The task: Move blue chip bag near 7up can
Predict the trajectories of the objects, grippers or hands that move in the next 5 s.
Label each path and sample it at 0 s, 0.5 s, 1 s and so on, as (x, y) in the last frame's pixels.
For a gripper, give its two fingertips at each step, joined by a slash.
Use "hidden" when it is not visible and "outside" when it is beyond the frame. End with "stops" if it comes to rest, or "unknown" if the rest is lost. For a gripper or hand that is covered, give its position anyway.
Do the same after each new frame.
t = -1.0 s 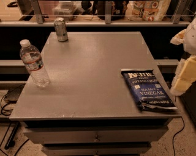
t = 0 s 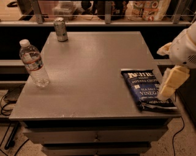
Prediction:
blue chip bag: (148, 90) (148, 90) (148, 90) (146, 88) (145, 84) (140, 78) (132, 69) (127, 60) (123, 52) (113, 49) (99, 41)
robot gripper: (161, 98)/(158, 52) (152, 104)/(151, 63) (147, 109)/(147, 72) (145, 102)/(145, 79) (144, 90)/(144, 82) (140, 80)/(139, 73) (132, 69)/(132, 62) (129, 61)/(128, 55) (125, 53)/(125, 47) (115, 50)/(115, 45) (101, 43)/(101, 38)

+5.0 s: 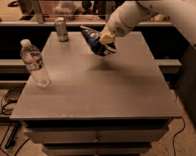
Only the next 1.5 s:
blue chip bag: (99, 41) (89, 38) (81, 36) (81, 41)
robot gripper: (101, 43)/(101, 38) (91, 39)/(91, 35) (85, 37)/(85, 33) (80, 39)/(84, 27)

